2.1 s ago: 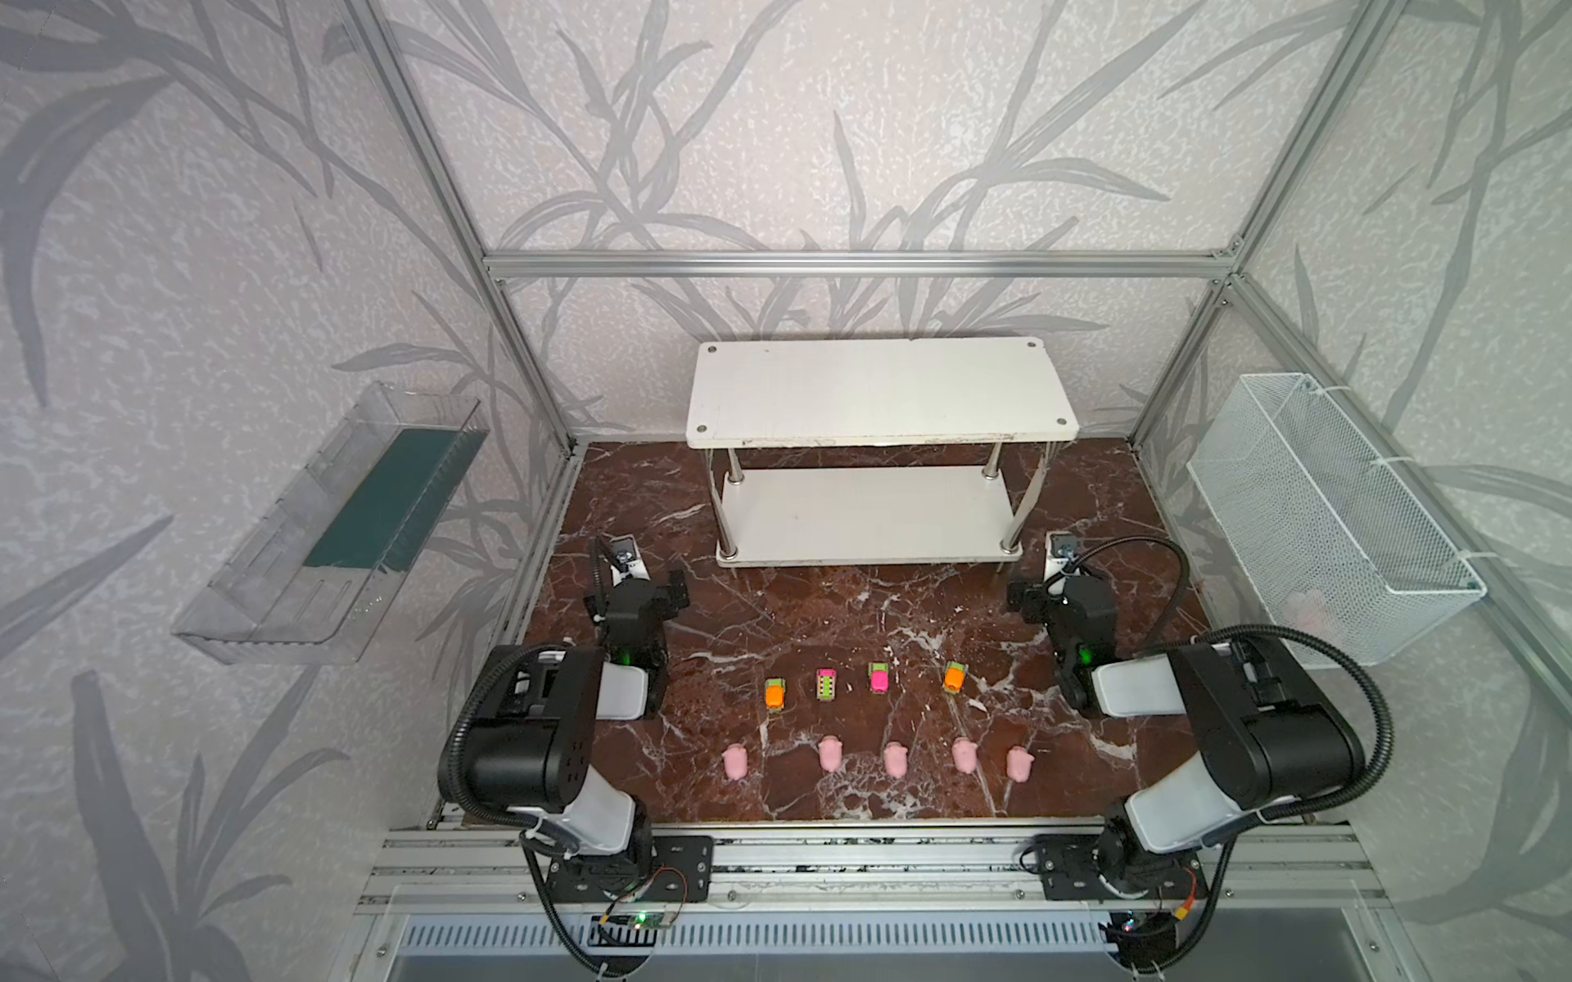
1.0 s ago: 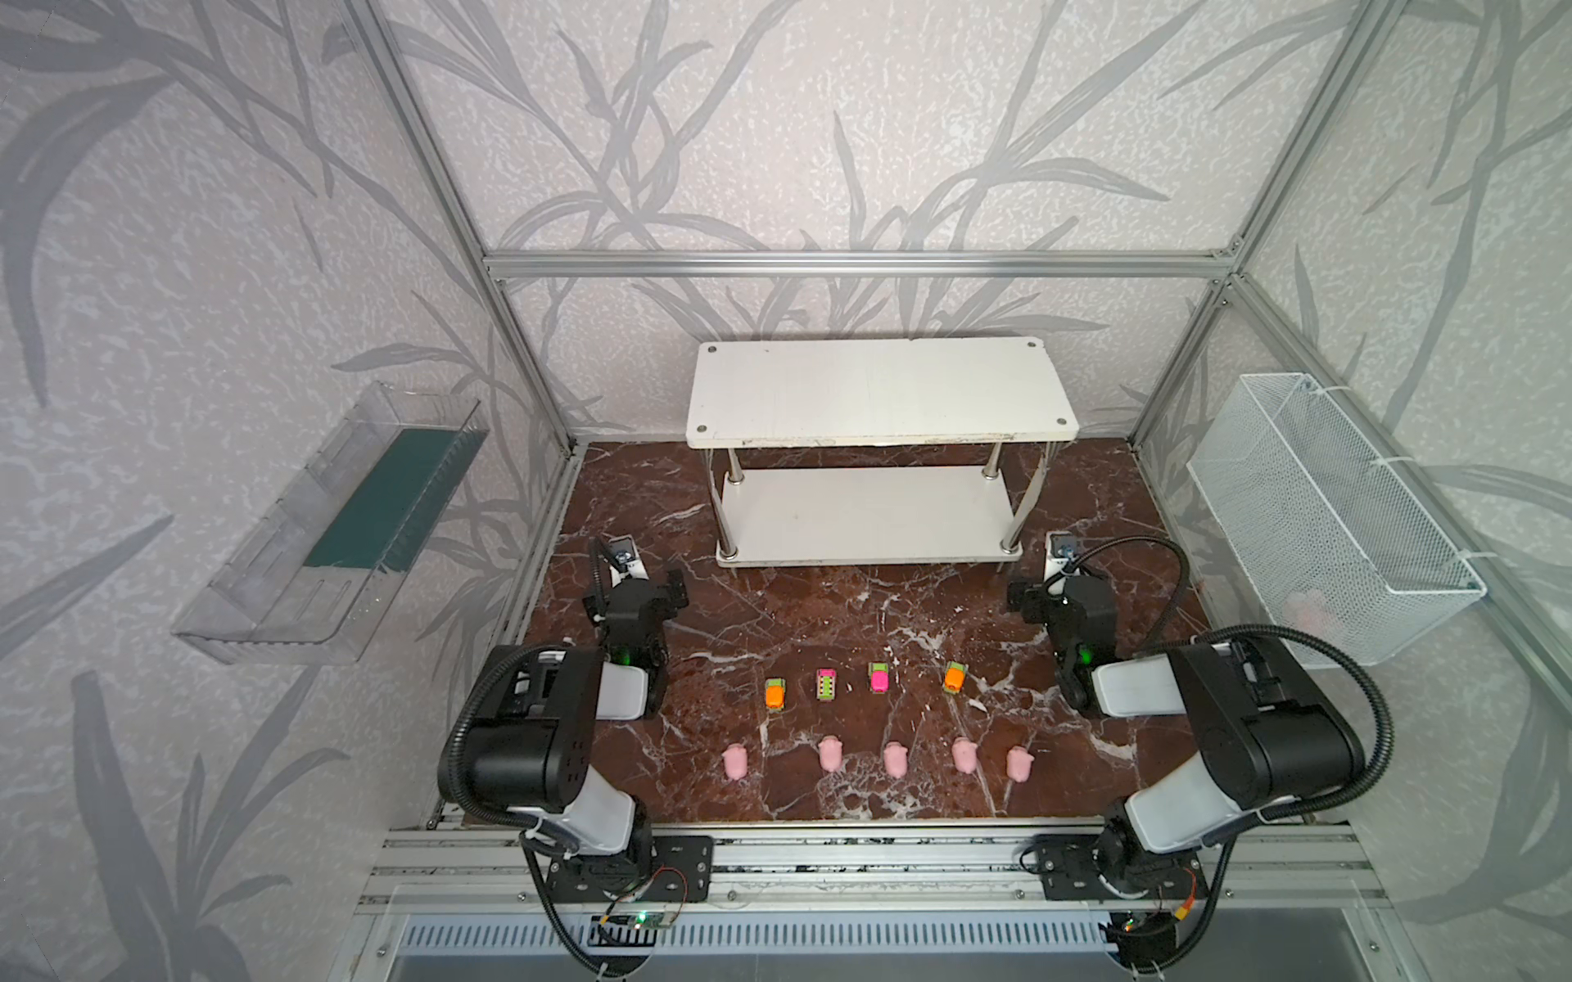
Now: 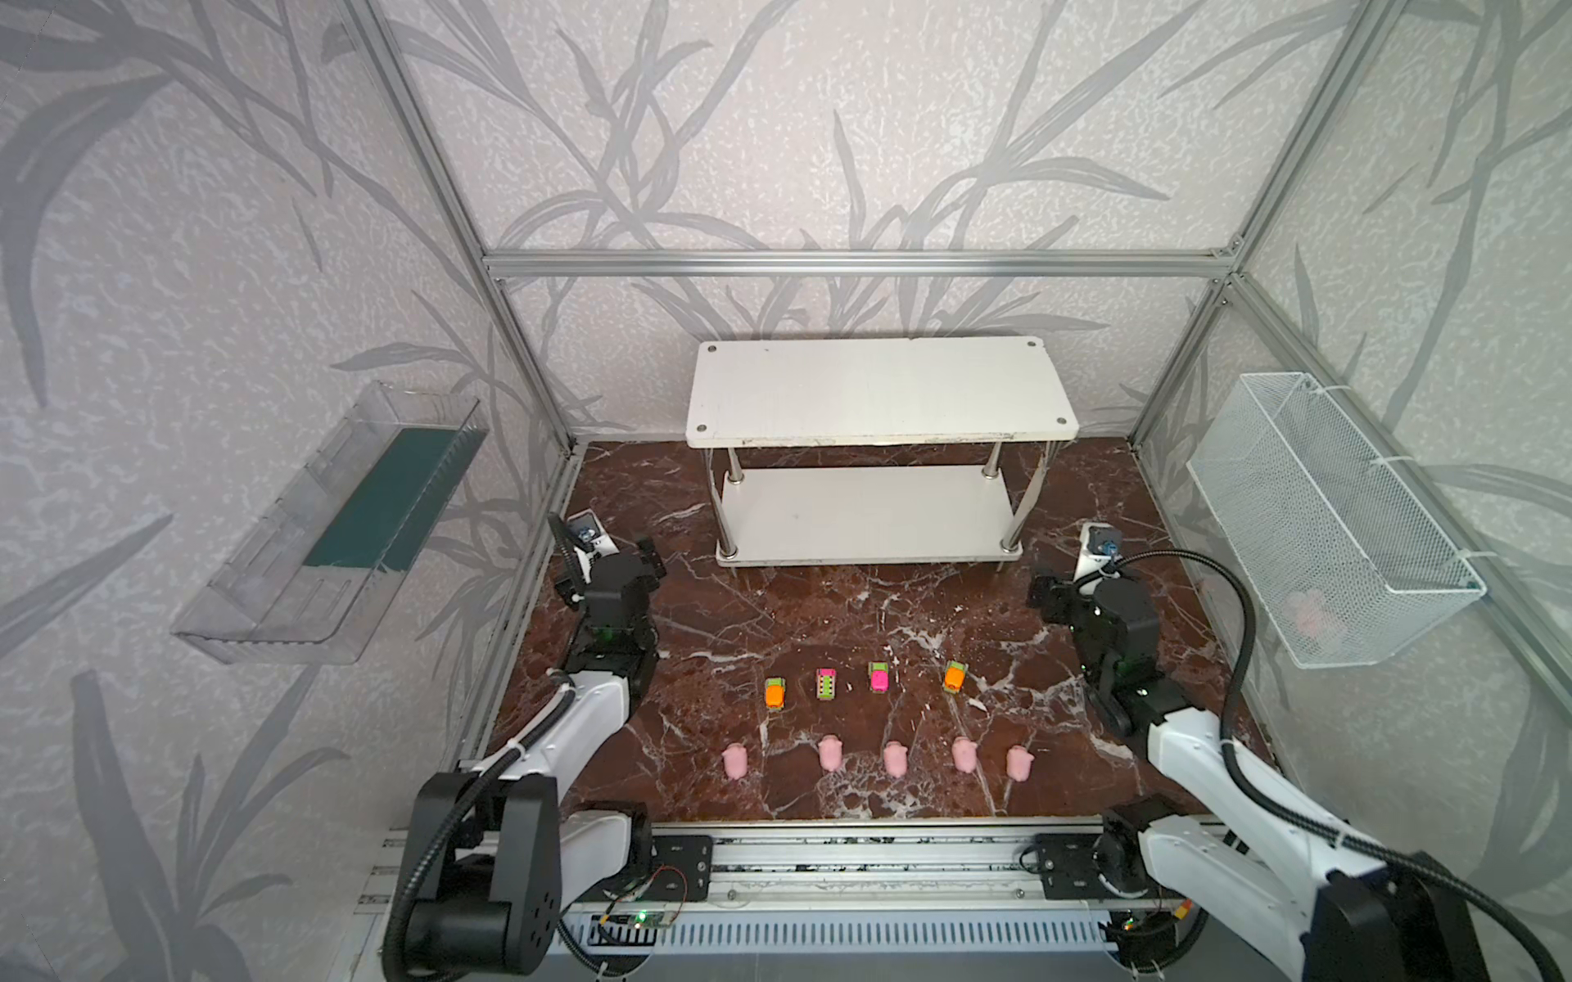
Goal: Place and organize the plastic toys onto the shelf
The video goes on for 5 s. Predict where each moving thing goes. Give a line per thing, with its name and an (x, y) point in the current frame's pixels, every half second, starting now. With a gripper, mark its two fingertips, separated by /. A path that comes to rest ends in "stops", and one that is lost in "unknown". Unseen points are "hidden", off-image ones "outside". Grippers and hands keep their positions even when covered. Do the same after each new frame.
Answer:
robot's right gripper: (1037, 556)/(1099, 559) (986, 623)/(1040, 621) (929, 658)/(981, 655) (932, 657)/(977, 662) (935, 663)/(971, 669) (943, 671)/(967, 675) (950, 674)/(967, 676) (956, 647)/(973, 647) (964, 575)/(981, 574) (956, 546)/(971, 544) (950, 533)/(965, 531)

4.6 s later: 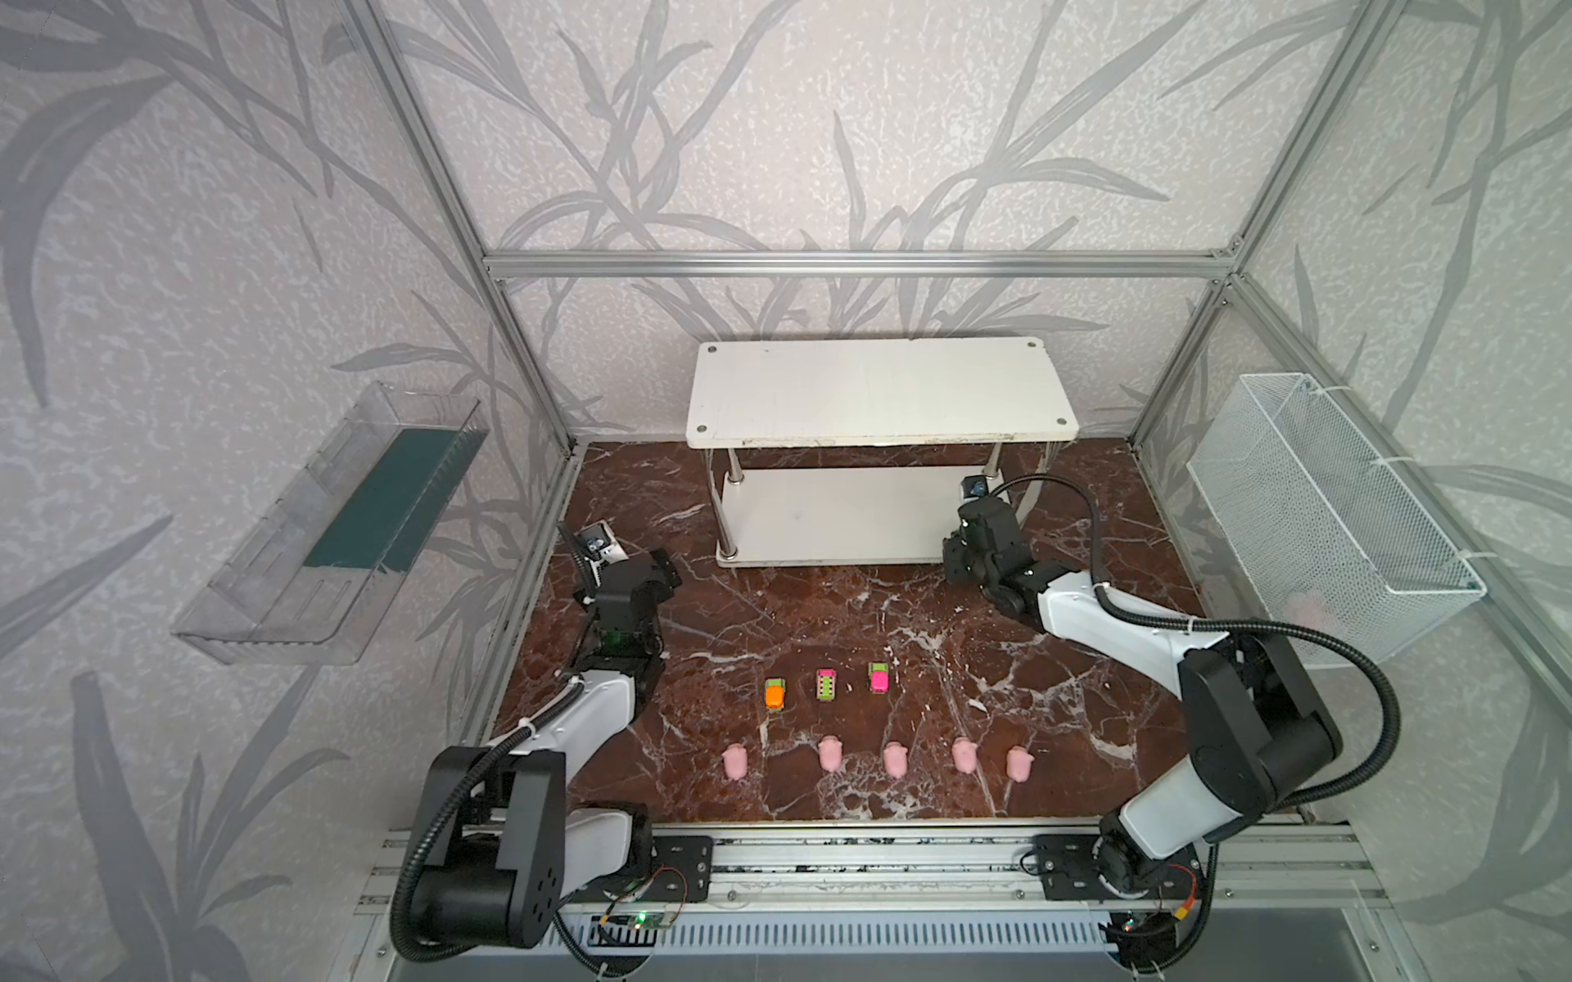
robot's right gripper: (955, 540)/(971, 538) (949, 532)/(964, 530) (956, 524)/(971, 523) (950, 520)/(968, 520) (945, 520)/(972, 519) (942, 541)/(972, 538) (867, 663)/(895, 651) (850, 686)/(877, 676) (858, 681)/(886, 672) stops

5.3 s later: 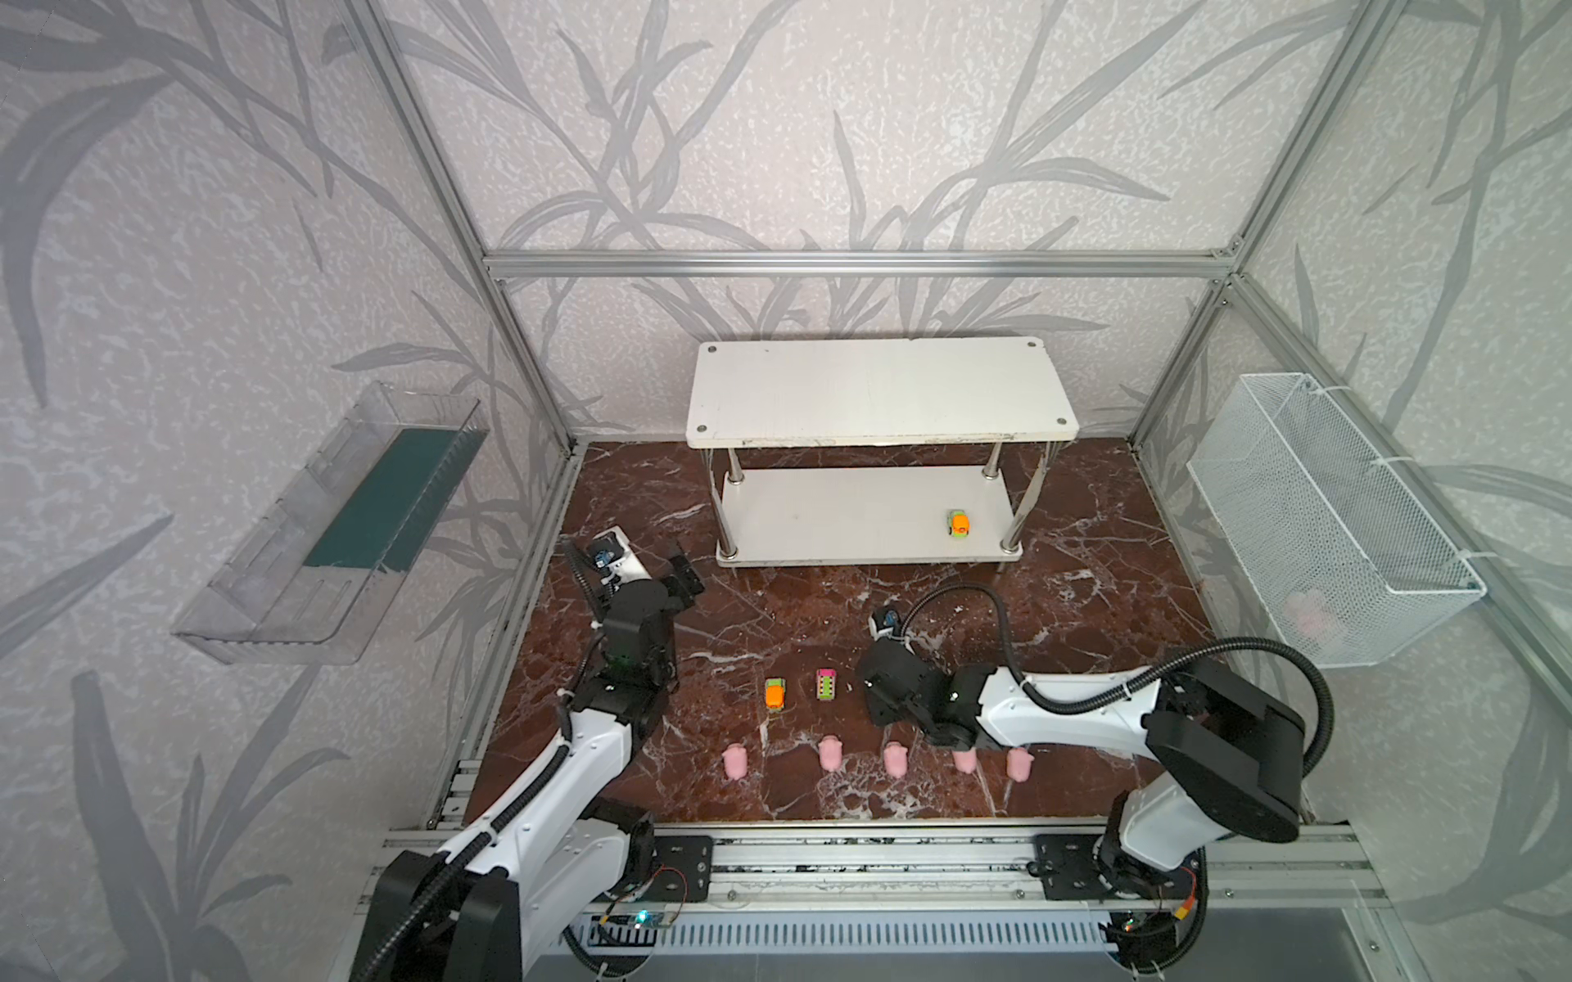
pink toy truck with green cab: hidden hidden (919, 552) (909, 535) hidden hidden hidden (901, 520) stops
robot's left gripper: (622, 567)/(676, 543) (622, 568)/(676, 544) (622, 570)/(676, 546) (623, 570)/(677, 546) (623, 571)/(677, 547) (625, 572)/(679, 549) (626, 573)/(680, 549) (667, 577)/(723, 561) (740, 620)/(794, 617) (792, 677)/(843, 686) (808, 685)/(848, 694)
robot's right gripper: (872, 681)/(887, 676) (898, 615)/(914, 611) (917, 550)/(932, 548) (901, 537)/(915, 535) (898, 523)/(912, 522) (895, 524)/(909, 522) (892, 520)/(914, 517) (913, 524)/(942, 520) (951, 582)/(981, 578) (958, 611)/(987, 608) (971, 614)/(1001, 612)

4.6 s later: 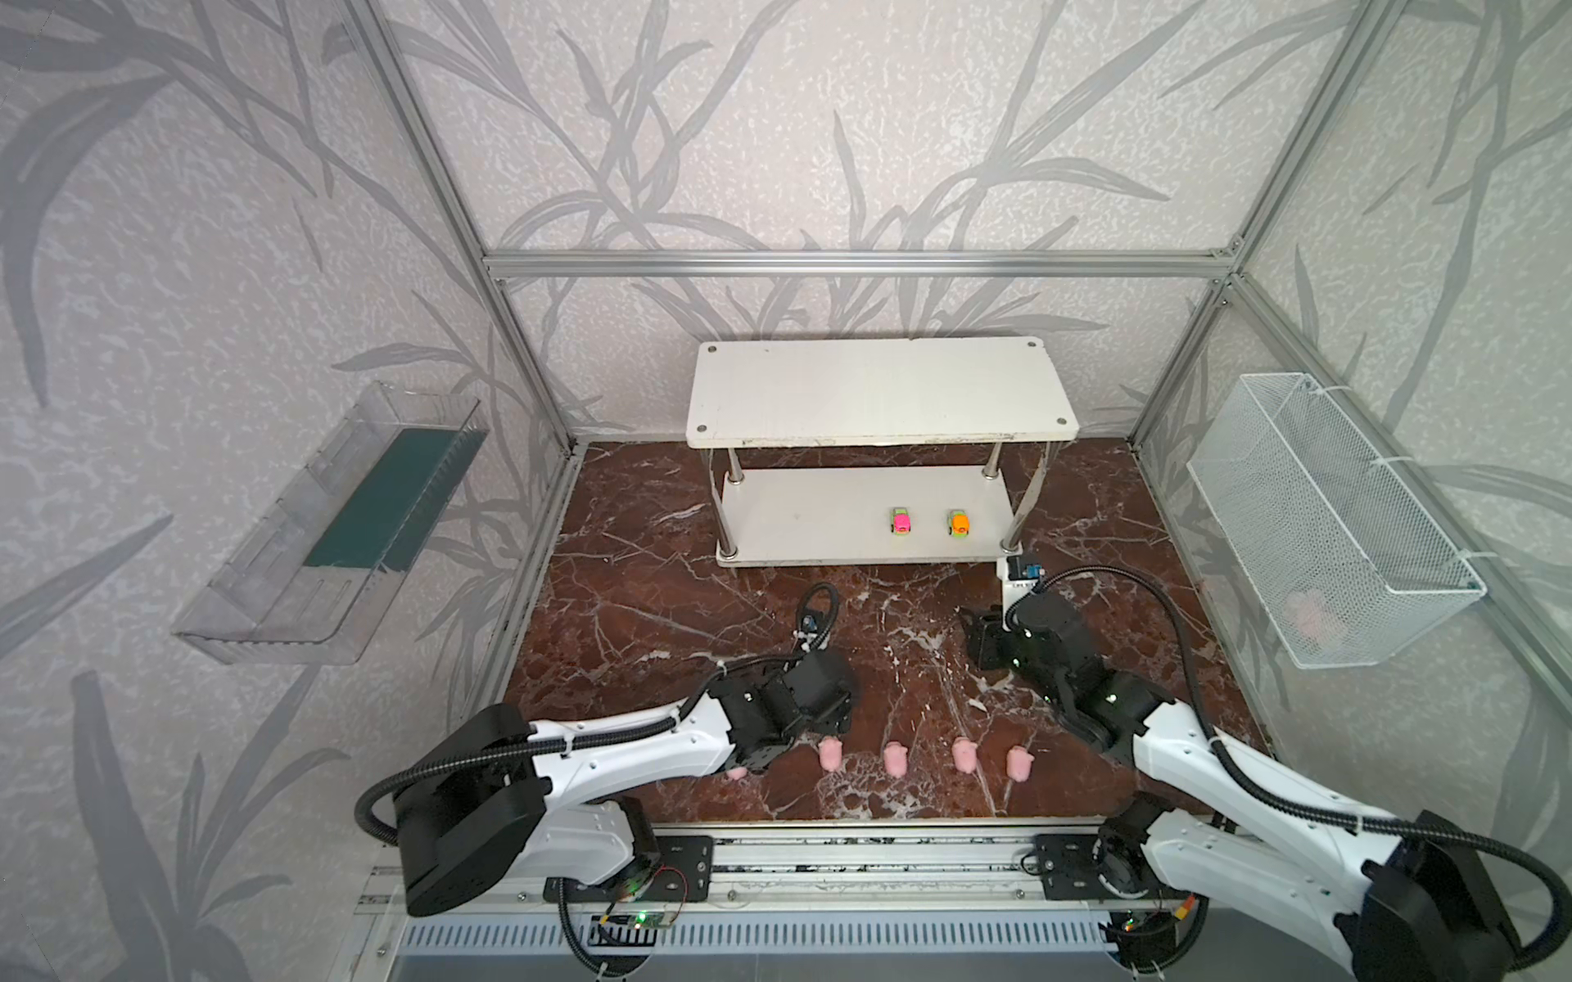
robot's left gripper: (795, 680)/(846, 689) (809, 686)/(848, 694) (817, 679)/(846, 684) (812, 682)/(838, 687) (814, 685)/(833, 689) (815, 685)/(830, 688) (817, 625)/(834, 627) (829, 561)/(845, 561) (841, 547)/(857, 548) (839, 537)/(855, 537) (840, 532)/(855, 533)

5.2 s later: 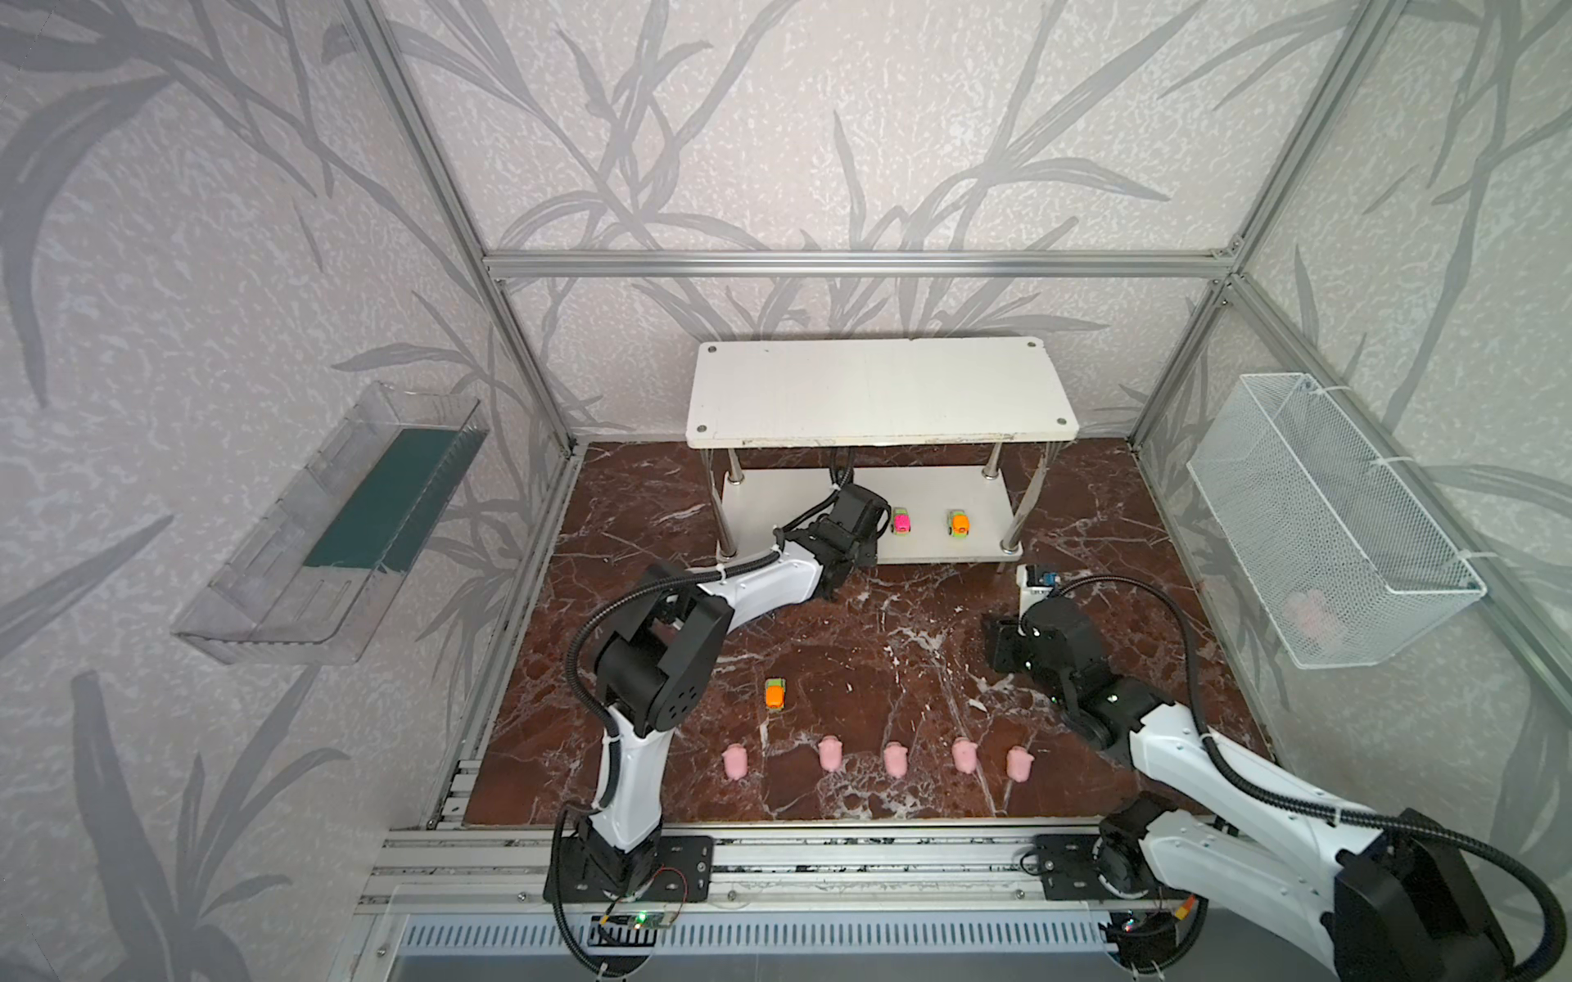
robot's left gripper: (841, 530)/(857, 531) (834, 529)/(861, 529) (826, 543)/(861, 544) (808, 554)/(847, 556) (757, 663)/(798, 667) (757, 698)/(795, 700) (761, 703)/(794, 704) (760, 705)/(788, 705) (759, 701)/(785, 701) (765, 700)/(783, 699) (766, 687)/(782, 686)

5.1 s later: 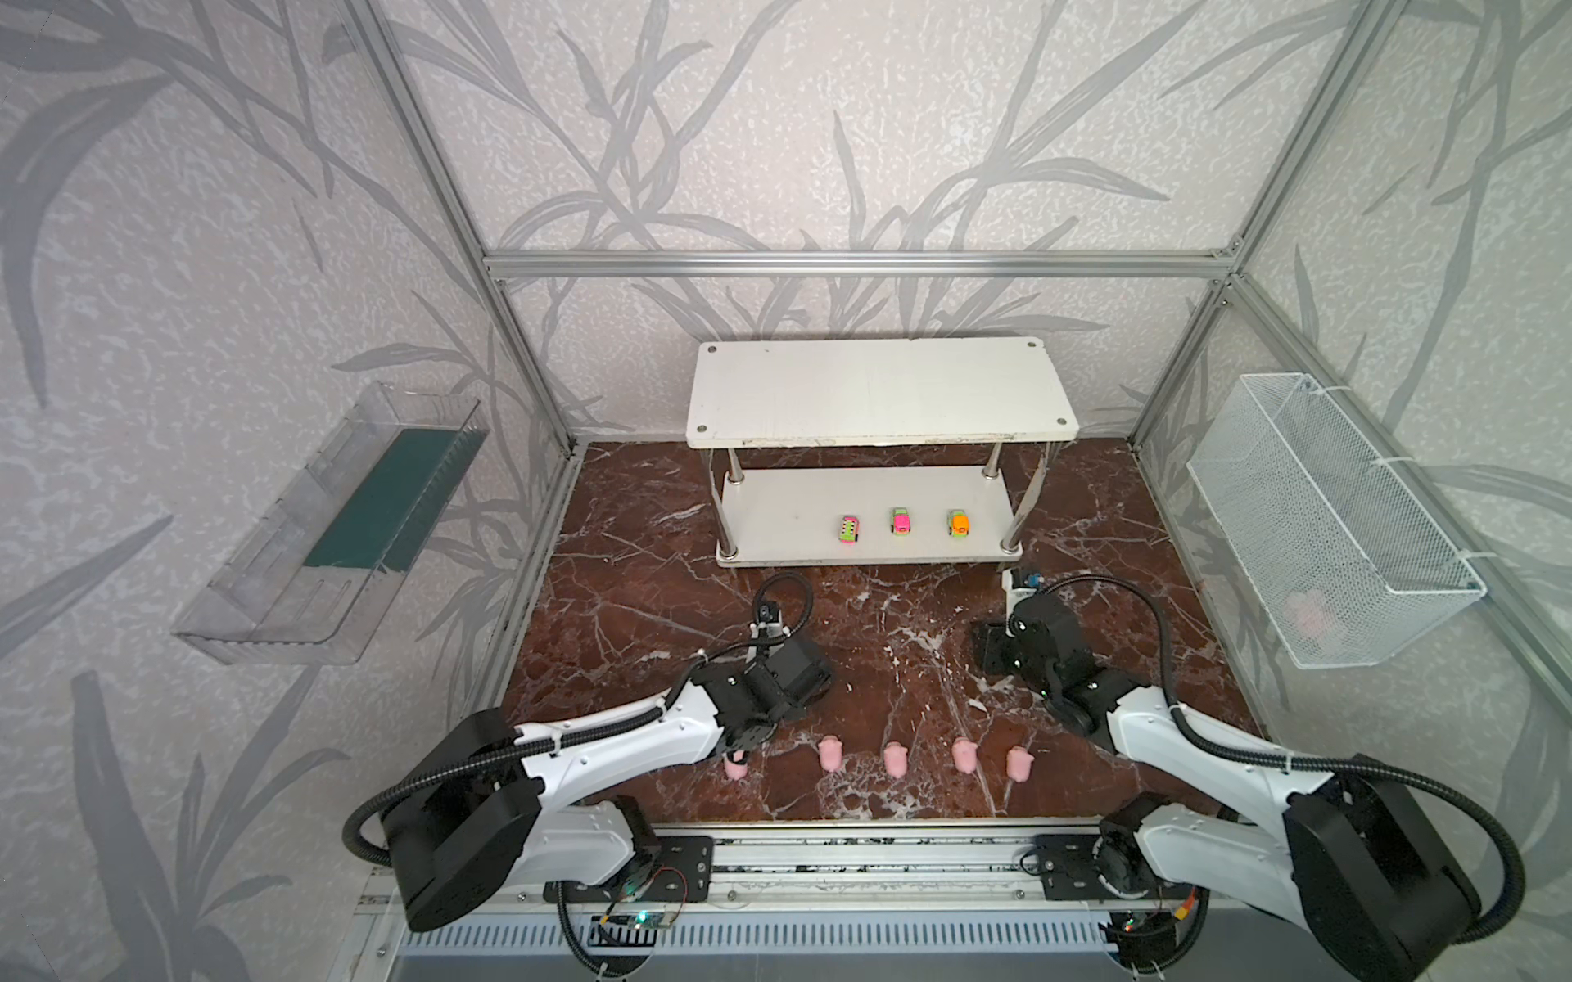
robot's left gripper: (768, 677)/(784, 677) (771, 600)/(787, 600) (787, 552)/(802, 552) (780, 542)/(795, 542) (774, 536)/(788, 536) (771, 533)/(790, 533) (767, 529)/(794, 528) (773, 542)/(803, 542) (775, 566)/(807, 568) (767, 578)/(799, 579) (763, 585)/(795, 586)
robot's right gripper: (971, 626)/(999, 627) (970, 625)/(997, 626) (970, 625)/(998, 625) (970, 625)/(998, 625) (971, 625)/(999, 625) (971, 627)/(998, 627) (971, 627)/(998, 628) (970, 629)/(998, 629) (998, 642)/(1027, 645) (998, 729)/(1031, 731) (1001, 740)/(1034, 745)

